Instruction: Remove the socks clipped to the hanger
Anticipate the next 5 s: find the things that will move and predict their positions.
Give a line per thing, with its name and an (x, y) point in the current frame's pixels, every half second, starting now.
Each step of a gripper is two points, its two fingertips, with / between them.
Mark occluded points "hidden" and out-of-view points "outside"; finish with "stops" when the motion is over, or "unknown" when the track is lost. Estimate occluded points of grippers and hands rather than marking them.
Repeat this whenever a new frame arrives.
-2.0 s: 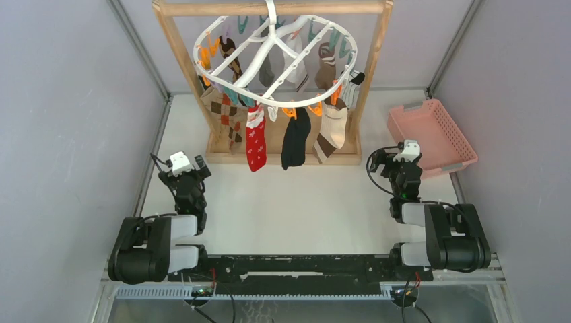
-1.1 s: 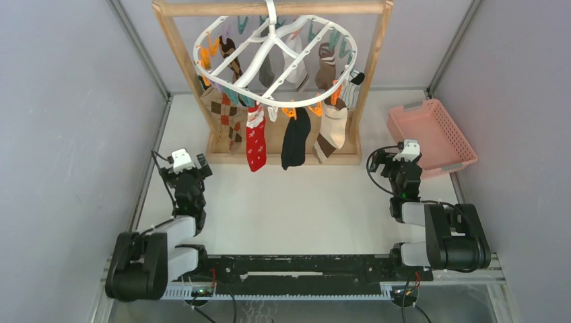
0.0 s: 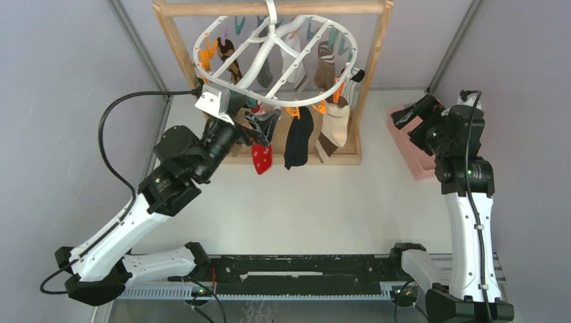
cream and brown sock: (333, 128) (334, 128) (334, 128) (334, 128) (334, 128) (334, 128) (332, 129) (327, 131) (318, 128) (311, 130) (301, 133)
robot's left gripper: (248, 97)/(279, 109) (240, 126)/(268, 128) (231, 157)/(256, 149) (244, 170)/(268, 166) (256, 179)/(277, 175) (256, 180)/(276, 176) (257, 169)/(276, 164) (254, 165)/(273, 160) (253, 160)/(272, 155) (247, 159)/(265, 153) (241, 149)/(263, 141)
robot's right gripper: (395, 114)/(414, 131) (371, 140)/(388, 154) (358, 151)/(373, 161) (353, 153)/(368, 162) (349, 160)/(359, 166) (347, 165)/(356, 171) (357, 160)/(365, 166) (356, 154)/(364, 161) (357, 146)/(365, 152) (371, 129)/(380, 137) (396, 114)/(410, 124)

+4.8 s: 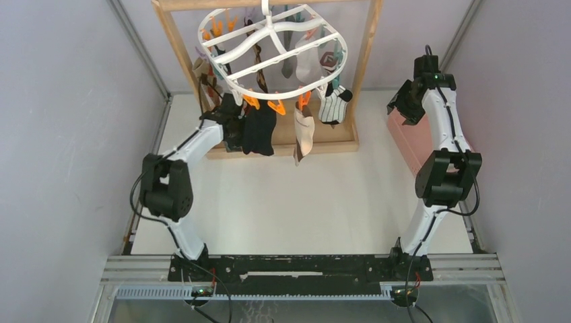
pink plastic basket: (432, 138) (432, 138) (432, 138) (432, 138) (429, 156) (406, 153) (381, 171) (349, 197) (308, 203) (287, 200) (286, 200)
cream and brown sock: (304, 132) (294, 135) (292, 135) (293, 135) (303, 133) (305, 131) stops
robot's left gripper: (243, 150)/(264, 143) (241, 161)/(262, 152) (236, 165)/(259, 156) (233, 169)/(256, 160) (231, 174)/(255, 166) (231, 174)/(254, 165) (231, 174)/(254, 165) (231, 174)/(254, 165) (227, 176)/(251, 168) stops
robot's right gripper: (391, 114)/(404, 124) (402, 125)/(417, 133) (399, 133)/(415, 140) (397, 142)/(411, 148) (401, 152)/(401, 152) (389, 138)/(389, 138) (364, 168)/(364, 168) (339, 213)/(339, 213) (302, 215)/(302, 215) (287, 229)/(290, 215) (302, 188)/(314, 179)

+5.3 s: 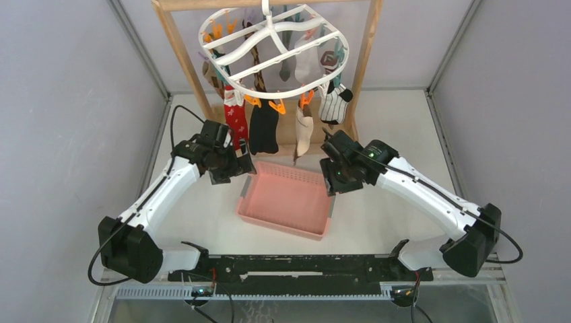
robot's left gripper: (231, 181)/(255, 173) (234, 183)/(258, 175) (235, 189)/(259, 183) (234, 196)/(258, 190) (234, 204)/(258, 197) (233, 212)/(257, 206) (230, 215)/(255, 209) (229, 221)/(251, 216) (228, 226)/(250, 220) (227, 229)/(251, 222) (233, 213)/(258, 207)
robot's right gripper: (330, 194)/(344, 190) (325, 201)/(338, 200) (325, 200)/(337, 199) (330, 198)/(342, 197) (329, 190)/(340, 189) (328, 180)/(339, 179) (330, 184)/(342, 182) (331, 187)/(343, 185) (331, 188)/(342, 186) (334, 187)/(346, 185) (335, 186)/(347, 184)

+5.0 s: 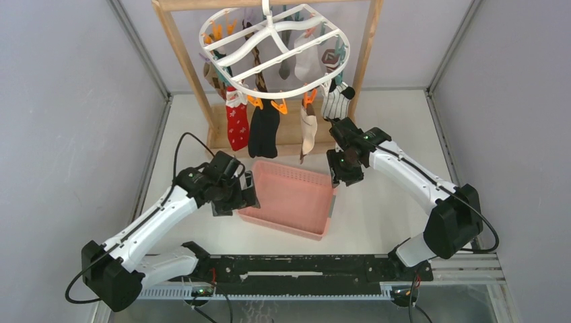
robot's left gripper: (233, 213)/(258, 207) (233, 212)/(258, 206) (235, 219)/(248, 215) (235, 225)/(247, 220) (235, 227)/(247, 222) (235, 228)/(247, 224) (234, 229)/(247, 225) (234, 229)/(247, 225) (234, 229)/(247, 225) (235, 228)/(248, 224) (231, 224)/(255, 218)
robot's right gripper: (335, 186)/(347, 184) (335, 185)/(347, 184) (335, 187)/(348, 186) (335, 191)/(348, 190) (331, 189)/(344, 188) (325, 174)/(337, 173) (332, 175)/(345, 174) (329, 185)/(340, 185) (324, 189)/(331, 189) (327, 179)/(332, 179) (325, 177)/(339, 176)

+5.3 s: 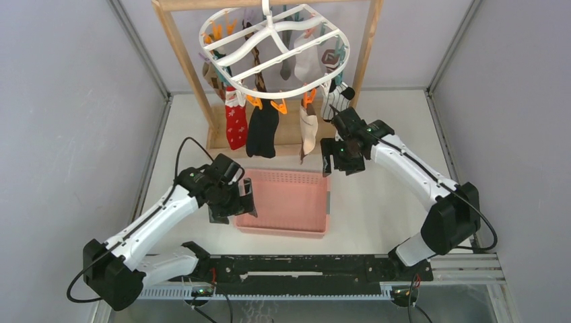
cream and brown sock: (308, 129) (308, 129) (308, 129) (308, 129) (307, 130) (305, 130) (310, 130) (307, 141) (303, 155) stops
robot's left gripper: (230, 222)/(255, 216) (236, 211)/(260, 203) (245, 196)/(267, 186) (246, 188)/(266, 175) (246, 190)/(266, 178) (243, 194)/(266, 184) (244, 191)/(266, 182) (264, 179)/(281, 169) (276, 177)/(291, 168) (279, 178)/(293, 170) (270, 161)/(287, 154)
robot's right gripper: (326, 175)/(346, 173) (325, 169)/(348, 169) (316, 152)/(332, 150) (303, 160)/(324, 156) (294, 157)/(314, 154) (294, 149)/(308, 148) (306, 148)/(306, 148) (312, 148)/(312, 148) (300, 173)/(300, 173) (297, 165)/(297, 165) (298, 163)/(298, 163)

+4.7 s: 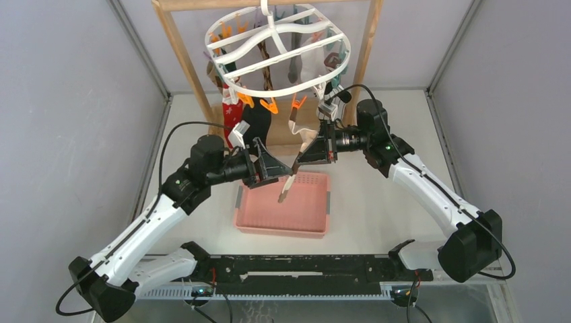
cream and brown sock: (299, 151) (305, 151) (309, 152) (310, 153) (310, 156) (311, 157) (311, 158) (310, 160) (309, 162) stops
robot's left gripper: (279, 179)/(291, 171) (264, 145)/(284, 140) (270, 129)/(298, 127) (274, 121)/(299, 119) (284, 108)/(310, 109) (291, 103)/(317, 105) (292, 101)/(317, 104) (293, 101)/(312, 102) (292, 101)/(310, 102) (289, 101)/(308, 102) (281, 112)/(305, 114)
robot's right gripper: (297, 161)/(297, 161) (302, 166)/(302, 166) (306, 163)/(306, 163) (309, 166)/(309, 166) (309, 167)/(309, 167) (309, 169)/(309, 169) (310, 171)/(310, 171) (309, 173)/(309, 173) (307, 176)/(307, 176) (307, 178)/(307, 178) (305, 181)/(305, 181)

